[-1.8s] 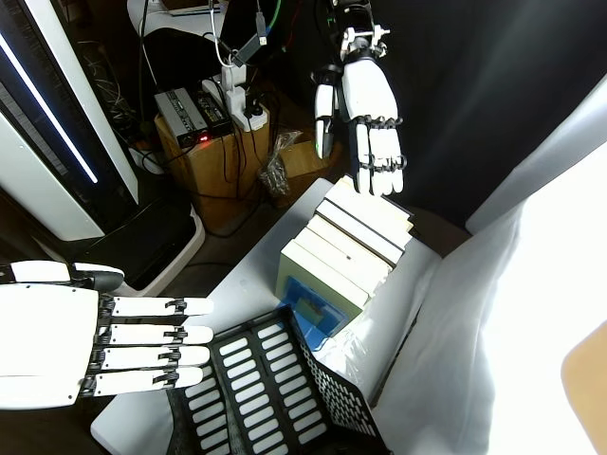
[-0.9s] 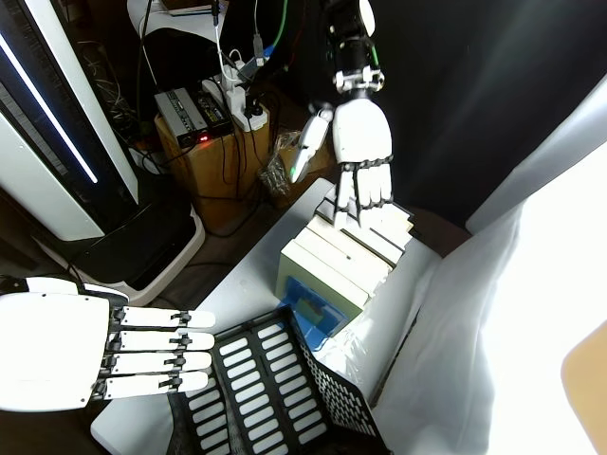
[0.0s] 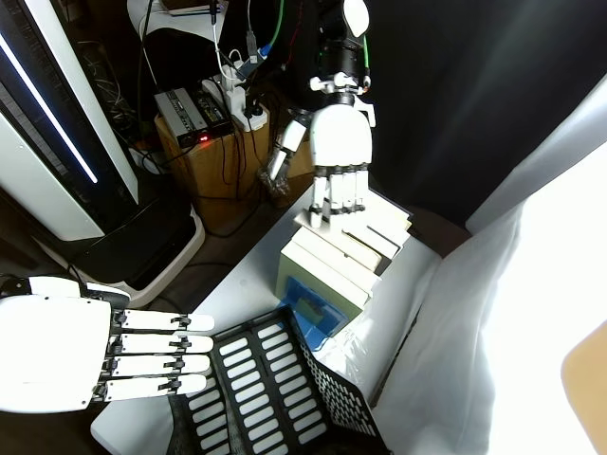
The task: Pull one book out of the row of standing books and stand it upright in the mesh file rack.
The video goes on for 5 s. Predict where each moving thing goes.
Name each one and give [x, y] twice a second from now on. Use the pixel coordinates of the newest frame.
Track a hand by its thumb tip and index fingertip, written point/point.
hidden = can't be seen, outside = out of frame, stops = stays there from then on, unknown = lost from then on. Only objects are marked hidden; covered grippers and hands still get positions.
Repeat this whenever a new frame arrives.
tan paperback book: [334, 246] [309, 235] [295, 230] [288, 228] stops
left robot hand: [129, 299]/[212, 322] [127, 301]/[210, 328] [125, 303]/[207, 331] [124, 303]/[207, 331] [123, 301]/[207, 322] [147, 266]/[221, 273] [182, 225]/[242, 217] [217, 206]/[265, 185] [231, 196]/[276, 169] [241, 190]/[287, 162] [240, 201]/[288, 174]
right robot hand: [270, 179]/[315, 227] [248, 156]/[282, 210] [235, 144]/[264, 199] [219, 133]/[245, 188] [227, 126]/[249, 178] [284, 118]/[327, 162] [344, 112]/[408, 147] [361, 115]/[421, 144] [369, 114]/[425, 137] [378, 108]/[431, 128] [382, 103]/[434, 121]

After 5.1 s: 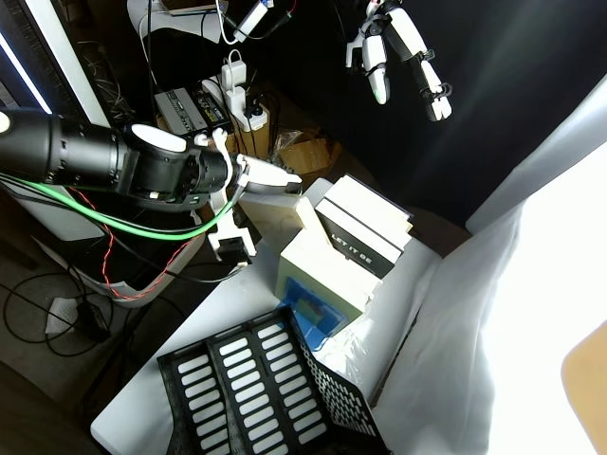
tan paperback book: [288, 228] [289, 233] [297, 240] [297, 240] [294, 234] [295, 231] stops
left robot hand: [239, 204]/[287, 177] [240, 213]/[286, 190] [248, 225]/[295, 199] [244, 220]/[288, 198] [233, 204]/[277, 186] [232, 196]/[278, 172] [230, 188]/[280, 159] [228, 189]/[281, 161] [228, 211]/[288, 184] [232, 221]/[293, 191] [239, 218]/[294, 181]
right robot hand: [382, 102]/[434, 119] [383, 101]/[434, 118] [380, 98]/[434, 115] [378, 96]/[433, 113] [376, 96]/[432, 112] [376, 94]/[432, 110] [374, 92]/[432, 109] [372, 93]/[431, 109] [369, 98]/[429, 116] stops

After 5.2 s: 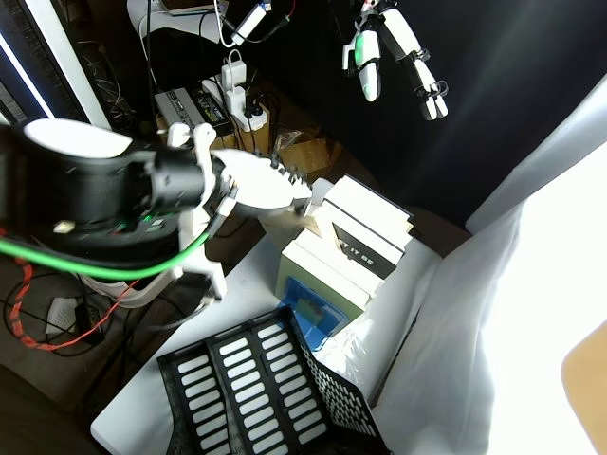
tan paperback book: [296, 228] [296, 228] [295, 231] [292, 237] [288, 239] [287, 240] [287, 240] [286, 240] [287, 238] [290, 235] [297, 231]
pale cream book: [335, 264] [335, 264] [334, 266] [332, 271] [331, 273] stops
black Let It Be book: [357, 242] [357, 242] [357, 242] [354, 241] [350, 238] [348, 236] [347, 235] stops
left robot hand: [242, 216]/[295, 177] [249, 217]/[304, 180] [252, 220]/[305, 188] [252, 225]/[295, 202] [254, 229]/[286, 211] [255, 231]/[283, 213] [255, 231]/[282, 213] [255, 231]/[282, 213] [254, 227]/[282, 209] [253, 222]/[284, 203] [253, 220]/[288, 198]
right robot hand: [371, 100]/[430, 118] [373, 101]/[432, 119] [376, 101]/[434, 119] [381, 97]/[436, 116] [384, 91]/[439, 110] [382, 91]/[442, 107] stops

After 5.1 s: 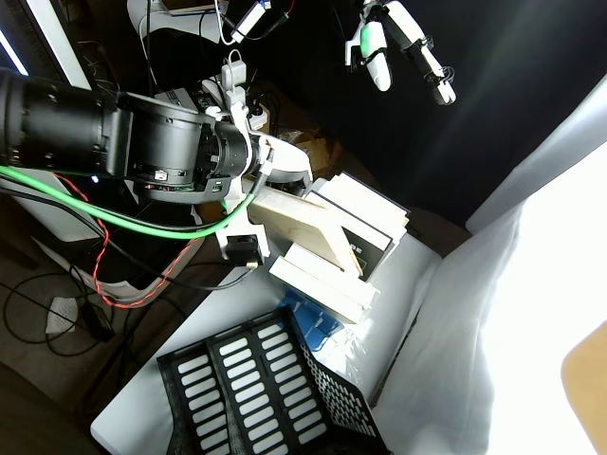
tan paperback book: [299, 230] [303, 229] [303, 234] [286, 262] [262, 302] [231, 350] [201, 398] [229, 397] [257, 396] [272, 400] [269, 412]
light green book: [316, 293] [316, 293] [317, 290] [324, 277] [326, 271] stops
pale cream book: [330, 276] [330, 277] [332, 274] [342, 258] [346, 251] stops
left robot hand: [253, 219]/[289, 197] [255, 217]/[295, 194] [251, 218]/[297, 195] [226, 234]/[287, 211] [209, 265]/[276, 245] [197, 307]/[265, 289] [185, 349]/[254, 334] [211, 350]/[276, 337] [237, 352]/[299, 341] [252, 360]/[310, 352] [249, 378]/[306, 373]
right robot hand: [385, 90]/[444, 103] [383, 91]/[444, 103] [382, 91]/[445, 103] [386, 90]/[447, 104] [385, 92]/[446, 106] [382, 95]/[444, 109] [378, 99]/[442, 112] [376, 100]/[439, 113] [374, 101]/[436, 115] [372, 102]/[434, 116] [369, 102]/[432, 117]

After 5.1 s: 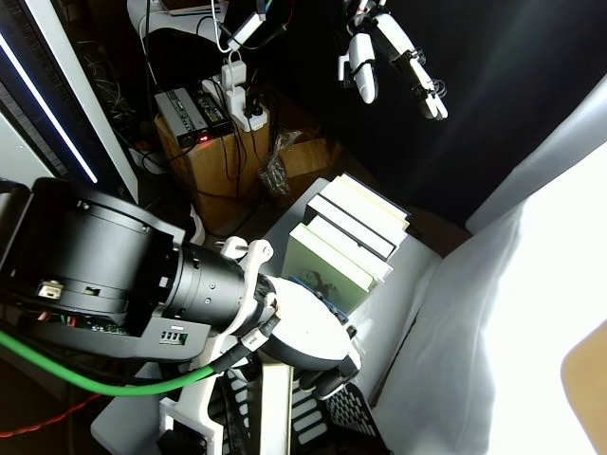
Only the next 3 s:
tan paperback book: [268, 414] [272, 421] [298, 370] [296, 374] stops
left robot hand: [249, 381]/[305, 377] [249, 391]/[315, 391] [249, 393]/[332, 319] [247, 346]/[330, 284] [238, 299]/[321, 253] [195, 253]/[283, 240] [153, 207]/[246, 227]
right robot hand: [369, 102]/[432, 118] [370, 101]/[432, 118] [369, 100]/[434, 118] [368, 100]/[434, 118] [362, 101]/[428, 120] [335, 103]/[399, 131] [308, 105]/[371, 142]

